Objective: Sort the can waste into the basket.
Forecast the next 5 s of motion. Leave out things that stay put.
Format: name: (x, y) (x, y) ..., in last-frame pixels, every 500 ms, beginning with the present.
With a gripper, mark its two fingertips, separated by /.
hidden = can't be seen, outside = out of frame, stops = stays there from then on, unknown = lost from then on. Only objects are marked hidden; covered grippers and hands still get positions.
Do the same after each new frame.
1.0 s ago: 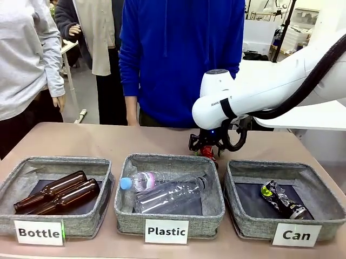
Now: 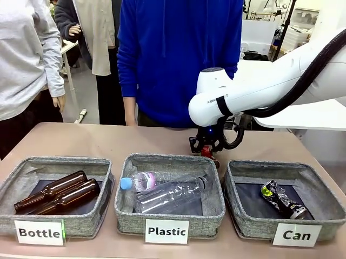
crushed red can: (209, 155) (227, 133) (267, 142) (297, 151) (290, 154) (262, 199) stops
crushed black and green can: (284, 200) (284, 200) (284, 200) (284, 200) (284, 200) (294, 202) stops
robot's right gripper: (211, 159)/(202, 160) (224, 139)/(214, 139) (262, 140)/(253, 144) (286, 154)/(287, 163) (279, 148)/(284, 166) (278, 149)/(282, 167) (275, 162)/(274, 172) (284, 164)/(289, 147) (301, 173)/(318, 141) (297, 167)/(314, 133) (297, 172)/(315, 138)

